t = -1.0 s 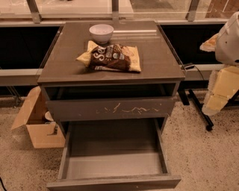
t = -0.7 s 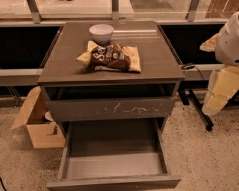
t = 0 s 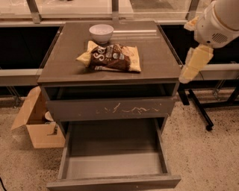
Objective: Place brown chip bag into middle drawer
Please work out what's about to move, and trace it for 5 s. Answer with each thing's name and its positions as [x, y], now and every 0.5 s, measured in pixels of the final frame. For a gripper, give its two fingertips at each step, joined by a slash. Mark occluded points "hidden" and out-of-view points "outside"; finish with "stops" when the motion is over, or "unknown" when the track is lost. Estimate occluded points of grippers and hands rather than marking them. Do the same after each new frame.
brown chip bag: [110, 58] [110, 58] [110, 58] [110, 58] [110, 58] [110, 58] [110, 59] [109, 59] [105, 57] [104, 49] [103, 51]
robot gripper with yellow fingers: [183, 81]/[185, 27] [175, 76]/[180, 24] [168, 71]/[174, 22] [156, 66]/[164, 20] [136, 60]/[143, 19] [121, 65]/[128, 29] [112, 64]/[118, 38] [108, 59]/[111, 45] [106, 50]/[109, 44] [108, 41]/[111, 34] [109, 42]/[112, 34]

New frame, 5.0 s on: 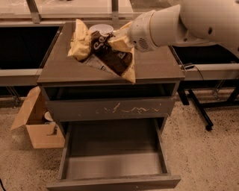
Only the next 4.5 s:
brown chip bag: [103, 51] [105, 74] [110, 107] [112, 112] [118, 119] [125, 128] [130, 133] [130, 137] [124, 146] [124, 146]
robot gripper with yellow fingers: [109, 42]/[112, 34] [110, 66]/[114, 58] [115, 101]/[119, 94] [117, 106]/[121, 98] [122, 114]/[126, 107] [130, 124]/[133, 118] [136, 130]/[138, 125] [136, 133]/[138, 128] [132, 138]/[141, 128] [131, 145]/[148, 124]

